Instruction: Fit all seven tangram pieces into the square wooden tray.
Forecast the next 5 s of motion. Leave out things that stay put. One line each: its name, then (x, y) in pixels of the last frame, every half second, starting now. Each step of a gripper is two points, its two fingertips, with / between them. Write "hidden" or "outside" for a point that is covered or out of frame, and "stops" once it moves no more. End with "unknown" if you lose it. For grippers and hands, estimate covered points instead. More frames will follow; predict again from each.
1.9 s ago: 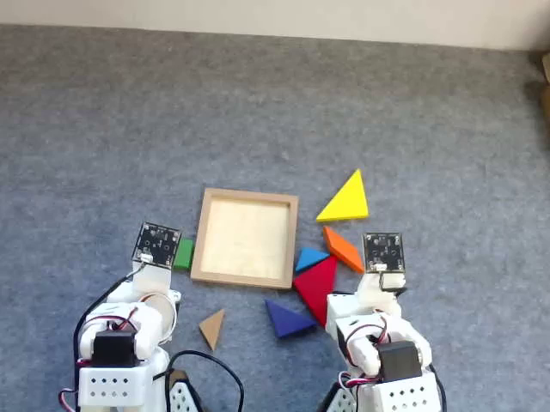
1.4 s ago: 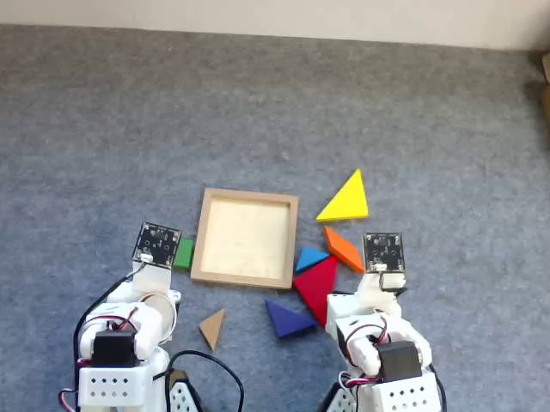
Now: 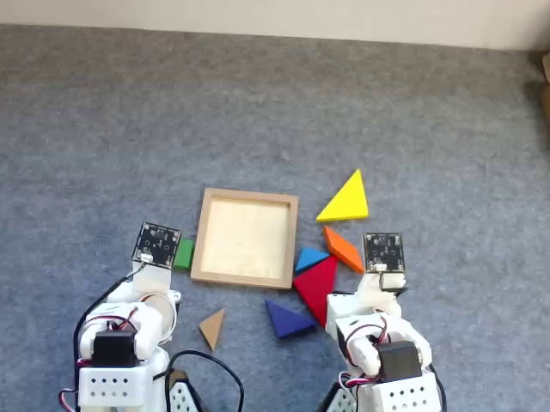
right gripper: (366, 282)/(376, 282) (382, 266)/(392, 267) (397, 250)/(409, 252) (380, 233)/(399, 236) (355, 215)/(382, 220) (330, 197)/(365, 204) (330, 198)/(366, 203) (331, 200)/(367, 202) (331, 200)/(366, 202) (331, 201)/(363, 202) (329, 202)/(358, 202)

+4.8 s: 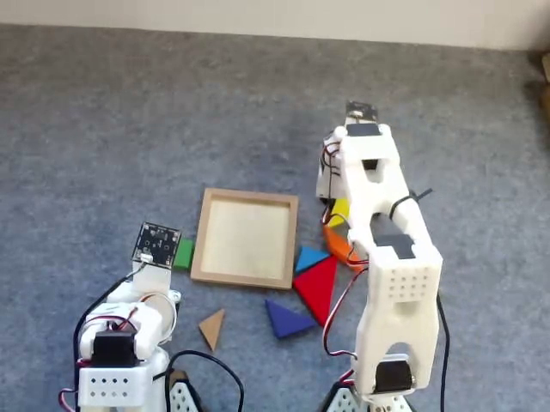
yellow triangle: (347, 203) (340, 203) (333, 204) (317, 209) (264, 231) (247, 244) (246, 248) (238, 244) (229, 238) (219, 232) (219, 232)
right gripper: (332, 202)/(361, 202) (324, 203)/(353, 202) (316, 204)/(346, 202) (299, 207)/(329, 203) (247, 231)/(276, 224) (229, 243)/(259, 237) (233, 247)/(261, 239) (234, 246)/(262, 236) (234, 244)/(262, 233) (234, 243)/(262, 230) (253, 252)/(280, 239)

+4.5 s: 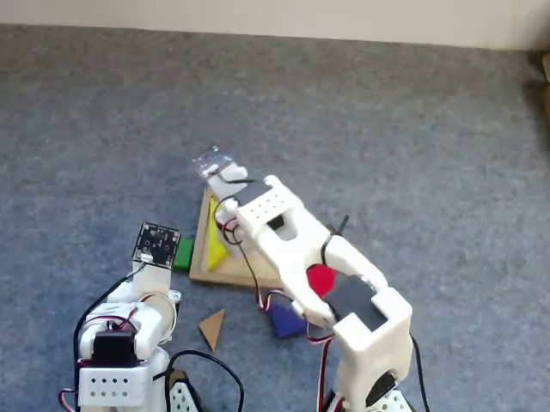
right gripper: (234, 243)/(262, 230) (253, 252)/(280, 239) (272, 261)/(299, 247) (286, 266)/(312, 254) (295, 268)/(322, 260) (304, 270)/(332, 266) (301, 275)/(332, 272) (298, 282)/(332, 277) (299, 290)/(333, 281) (299, 298)/(333, 285) (298, 304)/(332, 288)

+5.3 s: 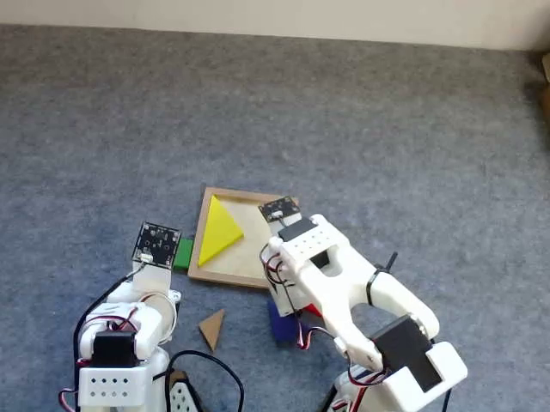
red triangle: (317, 290) (317, 291) (318, 294) (318, 294) (318, 294) (322, 291) (337, 282) (337, 276) stops
orange parallelogram: hidden hidden hidden hidden hidden (343, 250) hidden hidden (351, 235) (356, 231) (355, 229)
right gripper: (299, 306)/(332, 290) (302, 305)/(334, 290) (306, 304)/(337, 289) (325, 295)/(353, 284) (318, 294)/(348, 282) (311, 294)/(342, 282) (327, 296)/(355, 281) (326, 288)/(355, 276) (316, 278)/(347, 266) (317, 287)/(348, 275) (317, 288)/(348, 275)

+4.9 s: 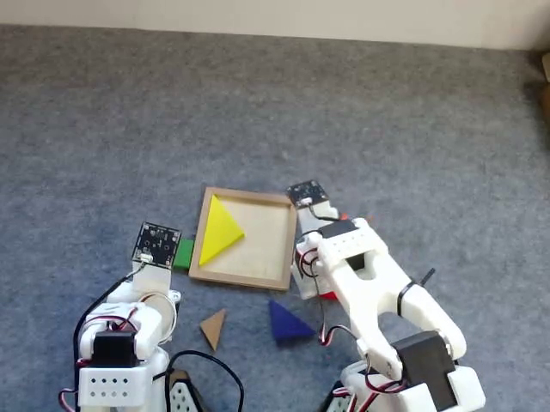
right gripper: (317, 288)/(348, 275) (319, 289)/(349, 275) (320, 293)/(349, 277) (320, 293)/(349, 277) (324, 292)/(353, 276) (324, 279)/(351, 263) (323, 272)/(350, 254) (321, 282)/(349, 264) (320, 288)/(348, 269) (318, 282)/(349, 266) (317, 274)/(349, 260)

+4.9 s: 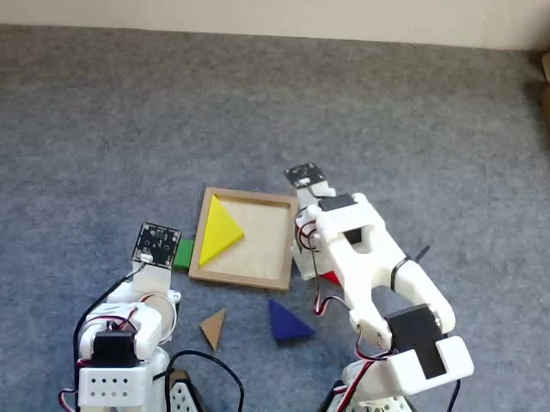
red triangle: (339, 265) (341, 268) (342, 270) (344, 273) (345, 275) (345, 275) (346, 274) (346, 273) (346, 271) (343, 264) (332, 243)
right gripper: (317, 274)/(349, 260) (318, 274)/(350, 260) (319, 275)/(351, 261) (321, 279)/(352, 263) (323, 283)/(353, 265) (324, 286)/(353, 265) (325, 287)/(354, 266) (325, 287)/(355, 265) (325, 287)/(355, 264) (325, 283)/(355, 259) (323, 268)/(353, 245)

